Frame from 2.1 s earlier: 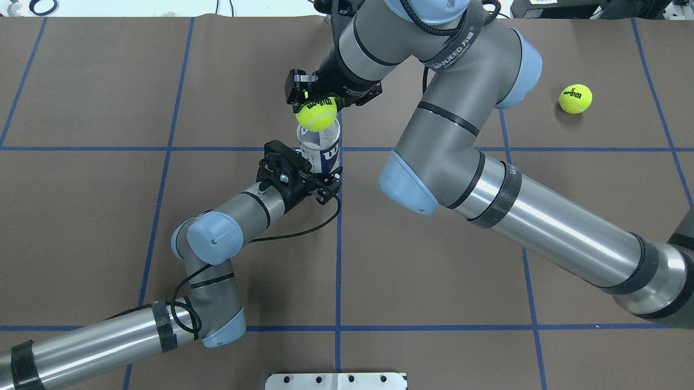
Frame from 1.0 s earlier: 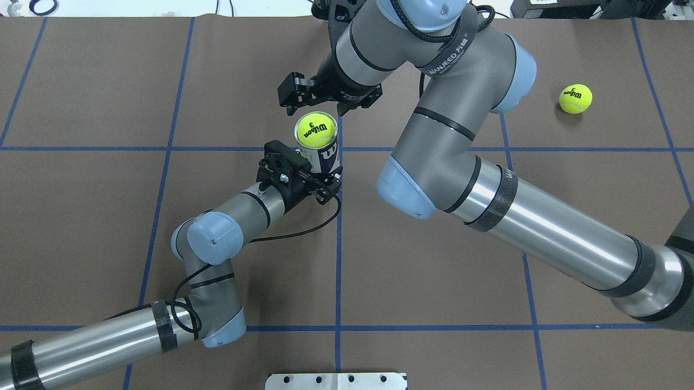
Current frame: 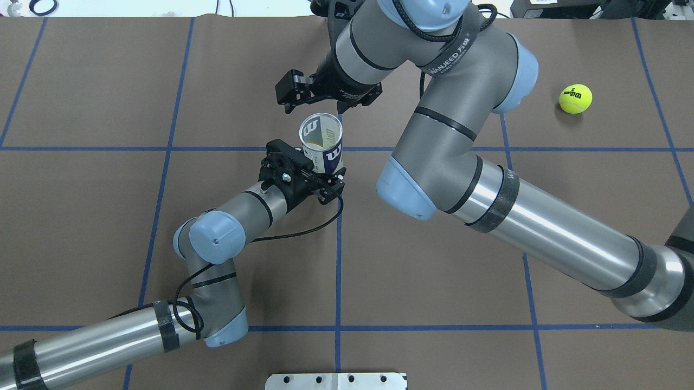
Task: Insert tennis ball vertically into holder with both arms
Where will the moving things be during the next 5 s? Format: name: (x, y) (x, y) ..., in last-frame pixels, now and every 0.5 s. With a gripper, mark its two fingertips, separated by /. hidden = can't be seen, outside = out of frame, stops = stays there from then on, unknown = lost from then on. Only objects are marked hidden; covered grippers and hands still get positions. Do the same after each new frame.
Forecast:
yellow tennis ball: (575, 99) (575, 99) (575, 99) (575, 99) (575, 99) (575, 99) (575, 99) (575, 99) (575, 99) (576, 99) (557, 87)
robot's right gripper: (289, 109)/(336, 109) (293, 107)/(340, 108) (352, 63)/(398, 66) (458, 32)/(501, 31) (557, 51)/(595, 44) (592, 90)/(625, 80) (581, 99)/(613, 88) (568, 98)/(599, 87) (567, 101)/(598, 88) (561, 104)/(591, 92) (561, 103)/(584, 93)

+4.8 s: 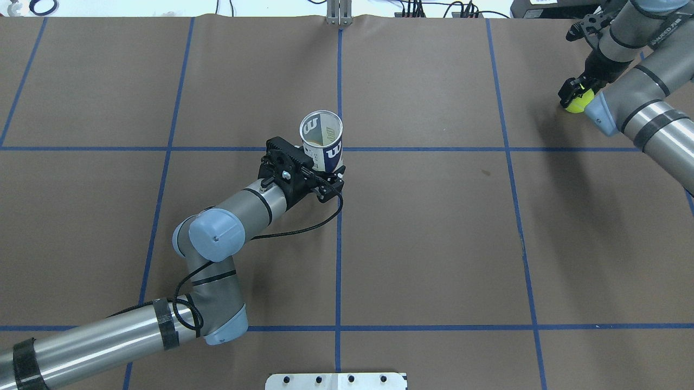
yellow tennis ball: (577, 99) (522, 65) (466, 32) (403, 27) (351, 63) (329, 92) (325, 108) (321, 124) (320, 130) stops
robot's right gripper: (561, 105)/(589, 94) (552, 75)/(574, 66) (487, 19)/(513, 18) (376, 24)/(406, 31) (331, 57)/(363, 63) (304, 99)/(338, 102) (299, 113)/(333, 115) (295, 112)/(343, 114) (298, 113)/(347, 115) (303, 114)/(346, 116) (322, 116)/(324, 116)

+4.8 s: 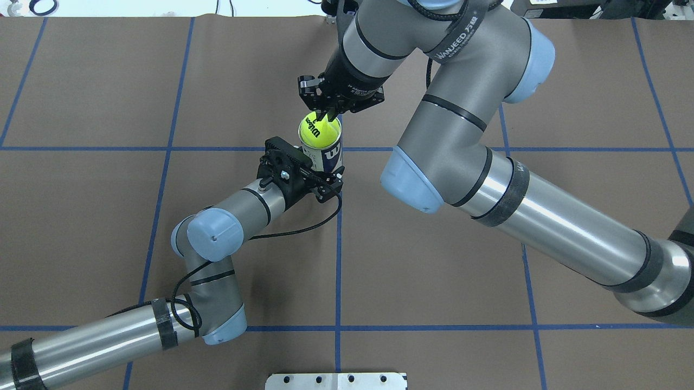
yellow tennis ball: (320, 130) (320, 136) (321, 142) (320, 146) (318, 147) (315, 149) stops
robot's left gripper: (310, 147)/(342, 168) (309, 147)/(341, 168) (309, 147)/(340, 168) (309, 147)/(340, 168) (308, 145)/(340, 166) (299, 149)/(330, 171) (246, 174)/(275, 198) (195, 154)/(224, 180) (96, 107)/(130, 126) (38, 94)/(77, 113) outside
robot's right gripper: (316, 116)/(331, 117) (323, 116)/(323, 116) (325, 121)/(325, 121) (324, 124)/(324, 124) (315, 121)/(329, 122) (302, 107)/(350, 111) (313, 92)/(361, 98) (374, 48)/(421, 59) (496, 30)/(539, 36) (591, 40)/(635, 41) (690, 67)/outside

